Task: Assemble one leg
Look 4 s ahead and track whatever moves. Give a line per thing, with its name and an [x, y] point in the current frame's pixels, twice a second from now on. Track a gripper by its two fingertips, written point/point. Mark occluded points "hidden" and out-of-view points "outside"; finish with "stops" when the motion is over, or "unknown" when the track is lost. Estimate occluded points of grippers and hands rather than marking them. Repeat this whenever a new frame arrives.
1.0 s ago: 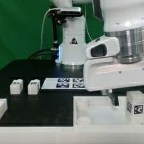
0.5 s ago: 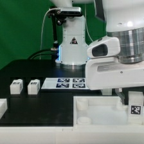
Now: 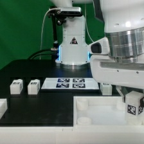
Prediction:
robot gripper: [124, 102]/[142, 107] [133, 101]/[141, 110] [126, 101]/[143, 109] [121, 103]/[143, 106] [119, 106]/[143, 102] [123, 104]/[143, 105] [127, 101]/[140, 108] [135, 102]/[139, 110] [134, 104]/[138, 113]

